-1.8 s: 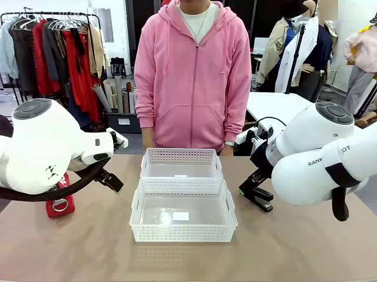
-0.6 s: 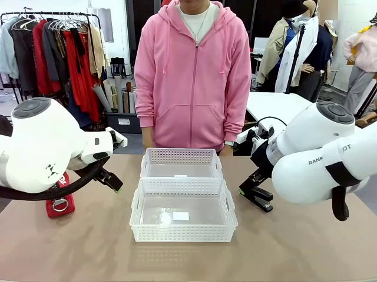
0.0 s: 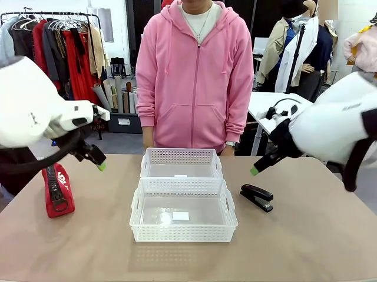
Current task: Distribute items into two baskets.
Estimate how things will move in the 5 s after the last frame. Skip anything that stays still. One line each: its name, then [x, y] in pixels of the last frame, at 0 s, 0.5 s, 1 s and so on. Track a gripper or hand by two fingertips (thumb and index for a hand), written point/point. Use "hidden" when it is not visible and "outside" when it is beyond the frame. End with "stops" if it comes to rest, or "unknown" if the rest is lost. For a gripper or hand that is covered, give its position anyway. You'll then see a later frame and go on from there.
hand on the left: [153, 156]/[149, 163] [158, 155]/[155, 162] [172, 149]/[168, 154] [172, 121]/[170, 124] [136, 105]/[123, 108] [101, 140]/[71, 146] [101, 142]/[72, 150] [101, 142]/[73, 151] [102, 142]/[74, 151] [105, 140]/[77, 147] [106, 140]/[79, 147]
hand on the right: [220, 162]/[224, 169] [224, 162]/[227, 170] [228, 163]/[232, 171] [226, 163]/[229, 170] [218, 161]/[221, 169] [215, 159]/[219, 167] [215, 160]/[219, 167] [215, 160]/[219, 167] [215, 160]/[219, 168] [216, 161]/[220, 168] [218, 161]/[222, 169]
robot's left gripper: [102, 168]/[82, 159] [72, 141]/[52, 137] [44, 132]/[28, 135] [24, 129]/[11, 134] [27, 127]/[14, 132] [27, 127]/[14, 133] [27, 127]/[14, 133] [37, 129]/[22, 134] [49, 135]/[25, 139] [54, 143]/[23, 150] [58, 146]/[26, 155]
robot's right gripper: [270, 162]/[253, 171] [298, 145]/[285, 146] [321, 146]/[313, 144] [342, 144]/[336, 140] [344, 143]/[338, 138] stops

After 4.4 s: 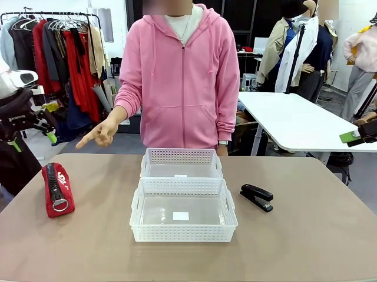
red CAMPUS zipper pouch: [58, 190] [58, 190] [58, 190] [58, 190] [58, 190] [58, 190] [58, 191] [57, 191] [56, 192] [56, 192] [55, 179]
hand on the left: [104, 140]/[77, 147] [106, 140]/[78, 147] [107, 140]/[80, 147] [108, 140]/[81, 146] [109, 140]/[82, 147] [109, 139]/[82, 147] [118, 139]/[98, 146] [132, 142]/[122, 148] [148, 155]/[145, 162] [152, 155]/[148, 163] [154, 156]/[150, 163]
robot's left gripper: [53, 142]/[23, 149] [56, 145]/[25, 154] [61, 152]/[31, 161] [64, 165]/[34, 173] [65, 179]/[35, 187] [67, 183]/[38, 192] [64, 185]/[43, 191] [58, 188]/[52, 190] [56, 189]/[54, 190] [56, 189]/[54, 190] [56, 185]/[54, 186]

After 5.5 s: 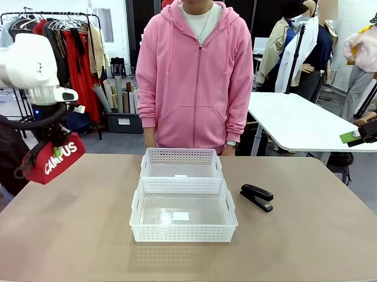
red CAMPUS zipper pouch: [54, 157] [57, 133] [56, 121] [57, 116] [57, 115] [57, 115] [57, 115] [57, 115] [57, 115] [67, 119] [77, 123]
hand on the left: [155, 156]/[151, 163] [156, 156]/[152, 163] [158, 154]/[154, 161] [161, 152]/[157, 159] [192, 104]/[196, 107] [197, 109]/[192, 114] [192, 125]/[185, 134] [192, 126]/[186, 135] [192, 129]/[186, 139] [193, 130]/[188, 140] [194, 131]/[189, 141]
robot's left gripper: [57, 159]/[55, 158] [62, 134]/[61, 134] [59, 114]/[58, 113] [61, 117]/[60, 116] [61, 115]/[60, 115] [61, 115]/[60, 115] [61, 115]/[60, 115] [61, 115]/[60, 115] [61, 116]/[60, 115] [63, 117]/[62, 117] [77, 123]/[76, 122]

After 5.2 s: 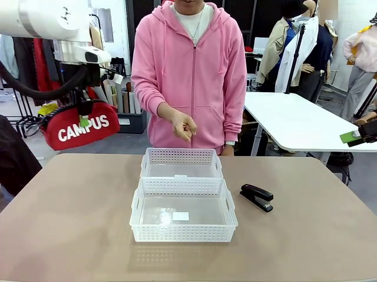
red CAMPUS zipper pouch: [81, 125] [99, 128] [115, 132] [114, 136] [95, 138] [75, 141] [65, 143] stops
hand on the left: [195, 132]/[190, 141] [194, 131]/[189, 140] [194, 128]/[189, 137] [194, 116]/[188, 119] [196, 94]/[185, 85] [198, 72]/[182, 50] [200, 60]/[181, 31] [202, 60]/[184, 32] [196, 94]/[185, 95] [197, 131]/[182, 146] [194, 139]/[180, 156]
robot's left gripper: [86, 126]/[85, 126] [104, 127]/[103, 126] [117, 134]/[117, 133] [127, 136]/[126, 135] [124, 138]/[124, 137] [71, 139]/[71, 139] [70, 144]/[70, 143] stops

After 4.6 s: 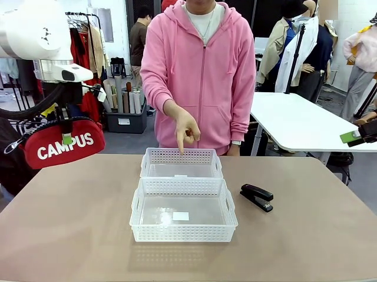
red CAMPUS zipper pouch: [64, 143] [64, 143] [67, 144] [71, 153] [86, 163] [105, 170] [128, 171] [151, 177] [166, 180] [176, 182] [182, 190]
hand on the left: [197, 139]/[182, 155] [193, 139]/[179, 157] [191, 138]/[178, 156] [189, 139]/[176, 157] [191, 142]/[178, 161] [195, 145]/[181, 164] [197, 145]/[182, 163] [197, 145]/[182, 161] [197, 145]/[182, 161] [197, 145]/[182, 161] [191, 143]/[178, 157]
hand on the right: [226, 160]/[229, 168] [220, 159]/[224, 167] [216, 159]/[220, 167] [216, 161]/[219, 168] [217, 161]/[220, 169] [220, 162]/[224, 169] [224, 162]/[228, 170] stops
robot's left gripper: [68, 144]/[68, 143] [68, 144]/[68, 143] [70, 144]/[70, 143] [76, 152]/[76, 151] [87, 168]/[87, 167] [110, 172]/[110, 171] [133, 173]/[133, 171] [154, 180]/[154, 178] [170, 183]/[170, 181] [179, 184]/[179, 182] [185, 192]/[185, 190]

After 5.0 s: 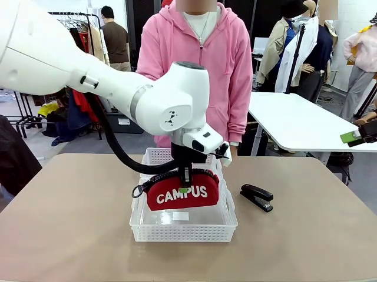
red CAMPUS zipper pouch: [182, 190] [186, 200] [185, 207] stops
hand on the left: [191, 143]/[178, 157] [171, 137]/[161, 146] [143, 155]/[137, 162] [144, 157]/[138, 164] [147, 157]/[142, 164] [150, 157]/[146, 164] [153, 157]/[149, 164] stops
hand on the right: [224, 161]/[227, 169] [223, 162]/[227, 169] [224, 159]/[227, 167] [233, 159]/[236, 167] [228, 160]/[231, 168] [223, 161]/[226, 169] stops
robot's left gripper: [185, 192]/[185, 190] [188, 202]/[187, 200] [187, 209]/[187, 208] [187, 211]/[187, 208] [184, 201]/[182, 187] [177, 191]/[172, 170] [176, 192]/[171, 171] [176, 191]/[171, 171] [176, 191]/[170, 171] [147, 168]/[138, 156] [97, 141]/[86, 137]

